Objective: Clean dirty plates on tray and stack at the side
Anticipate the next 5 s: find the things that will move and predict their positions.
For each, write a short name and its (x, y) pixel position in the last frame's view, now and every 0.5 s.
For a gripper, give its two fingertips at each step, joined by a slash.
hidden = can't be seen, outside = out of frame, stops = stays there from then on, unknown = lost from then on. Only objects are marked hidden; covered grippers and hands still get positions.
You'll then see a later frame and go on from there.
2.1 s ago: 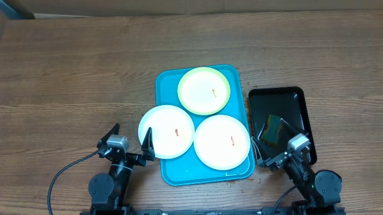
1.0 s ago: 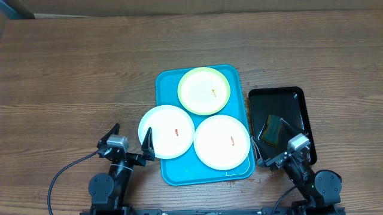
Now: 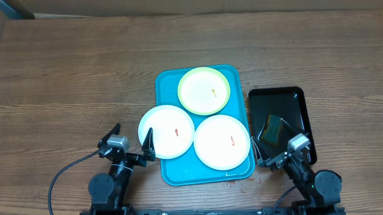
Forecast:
robot's left gripper: (121, 124)/(151, 129) (143, 126)/(167, 139) (139, 121)/(165, 133) (143, 122)/(168, 124) (161, 127)/(184, 138) (161, 137)/(186, 149) (159, 132)/(185, 144) stops
robot's right gripper: (253, 138)/(280, 121) (242, 156)/(260, 131) (256, 150)/(278, 127) (254, 128)/(276, 114) (270, 121)/(283, 128) (270, 129)/(274, 131) (269, 127)/(287, 133) (276, 128)/(285, 133) (272, 121)/(285, 126) (266, 137)/(277, 143) (270, 139)/(276, 141)

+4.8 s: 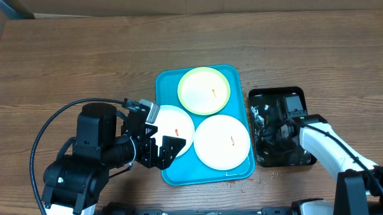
pale pink plate: (222, 142) (222, 142) (222, 142) (222, 142) (222, 142) (223, 142) (223, 142) (223, 142) (225, 142) stops
teal tray: (204, 125) (204, 125) (204, 125) (204, 125) (204, 125) (204, 125) (204, 125) (204, 125) (206, 125) (212, 125) (212, 125)
black water tray: (282, 127) (282, 127) (282, 127) (282, 127) (282, 127) (282, 127) (282, 127) (282, 127) (283, 126) (286, 126) (292, 125)
green and yellow sponge: (272, 134) (273, 133) (272, 133) (272, 136) (275, 136) (273, 129) (248, 131) (225, 138) (232, 139) (249, 142) (267, 131)
robot's left gripper: (158, 130)/(184, 142) (158, 130)/(184, 141) (155, 134)/(182, 139) (174, 147)/(201, 153) (187, 152)/(200, 152) (192, 148)/(198, 148) (197, 147)/(197, 147) stops
robot's right gripper: (270, 140)/(271, 140) (266, 124)/(284, 132) (272, 134)/(273, 134) (273, 136)/(273, 136) (277, 134)/(277, 134) (274, 134)/(275, 134) (248, 133)/(248, 133) (227, 140)/(227, 140) (235, 141)/(235, 141) (256, 143)/(256, 143) (271, 130)/(271, 130)

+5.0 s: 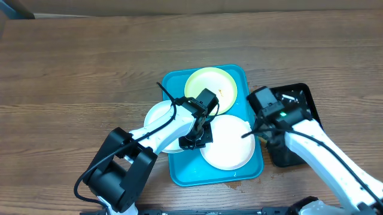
pale pink plate: (227, 142) (228, 143) (232, 143) (242, 129) (274, 85) (293, 91) (284, 85) (285, 81) (281, 82) (279, 83) (276, 85)
green and yellow sponge: (267, 131) (281, 126) (285, 130) (288, 133) stops
robot's left gripper: (199, 146)/(199, 146) (200, 146)/(200, 146) (203, 144)/(204, 144) (212, 128)/(212, 128) (247, 78)/(247, 78) (272, 81)/(272, 81) (265, 75)/(265, 75) (271, 68)/(271, 68) (272, 67)/(272, 67) stops
robot's right gripper: (271, 130)/(271, 130) (288, 121)/(290, 121) (279, 116)/(302, 128) (301, 115)/(328, 135) (303, 118)/(330, 139) (303, 120)/(330, 141) stops

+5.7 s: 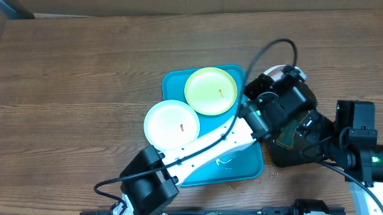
pale pink plate: (272, 87) (222, 94) (167, 104) (112, 114) (97, 117) hidden hidden hidden hidden hidden (96, 117)
robot's left gripper: (261, 75)/(261, 76) (176, 73)/(176, 73) (83, 110)/(83, 110) (71, 137)/(84, 121) (118, 112)/(131, 107) (142, 122)/(158, 121) (136, 128)/(155, 128) (129, 129)/(152, 128) (128, 129)/(151, 128) (127, 129)/(151, 128) (124, 129)/(149, 127)
robot's right gripper: (303, 122)/(330, 143) (303, 122)/(330, 143) (303, 122)/(330, 144) (303, 122)/(330, 143) (289, 118)/(312, 131) (284, 126)/(296, 134) (287, 136)/(288, 136) (282, 132)/(295, 140) (283, 143)/(283, 143) (288, 121)/(302, 132) (289, 131)/(291, 132)

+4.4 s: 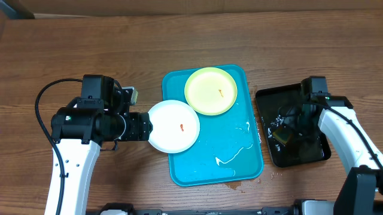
pale blue plate: (172, 127) (172, 127) (172, 127) (172, 127) (172, 127) (172, 127) (169, 126) (180, 136) (189, 143) (191, 140) (194, 140)
green and yellow sponge: (285, 131) (284, 133) (291, 138) (291, 138) (291, 138) (290, 137) (290, 137) (290, 137) (290, 137) (278, 131) (218, 131)
robot's left gripper: (127, 129)/(152, 128) (124, 129)/(149, 127) (123, 125)/(148, 124) (123, 134)/(146, 131) (121, 134)/(145, 131) (126, 127)/(147, 124) (142, 129)/(144, 129) (153, 136)/(154, 136) (163, 140)/(163, 140) (165, 140)/(165, 140) (168, 139)/(168, 139)
robot's right gripper: (286, 124)/(302, 135) (287, 128)/(294, 134) (290, 122)/(300, 128) (286, 132)/(297, 139) (292, 135)/(292, 136) (291, 138)/(291, 138) (290, 137)/(290, 137) (290, 138)/(290, 138) (289, 138)/(289, 138) (278, 130)/(278, 130) (218, 130)/(218, 130)

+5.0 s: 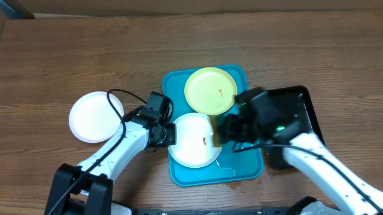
pale blue plate: (194, 140) (195, 140) (196, 139) (198, 138) (199, 138) (202, 137) (204, 136) (199, 141) (196, 128) (233, 112) (271, 93)
yellow-green plate: (211, 91) (211, 91) (214, 90) (216, 90) (217, 90) (220, 89) stops
green and yellow sponge: (218, 131) (195, 141) (197, 139) (204, 139) (215, 143) (230, 138) (262, 125) (278, 127) (280, 124) stops
robot's left gripper: (168, 139)/(168, 139) (168, 140)/(169, 140) (169, 139)/(169, 139) (172, 136)/(172, 136) (174, 136)/(174, 136) (178, 137)/(179, 137) (177, 136)/(177, 136) (173, 141)/(173, 141) (169, 124)/(170, 124) (203, 107)/(203, 107) (248, 77)/(248, 77)
robot's right gripper: (218, 130)/(218, 130) (194, 140)/(194, 140) (201, 139)/(201, 139) (203, 138)/(203, 138) (220, 143)/(220, 143) (233, 139)/(233, 139) (268, 118)/(268, 118) (280, 129)/(282, 131) (279, 111)/(296, 121) (294, 123)/(313, 141) (322, 134)/(338, 163)

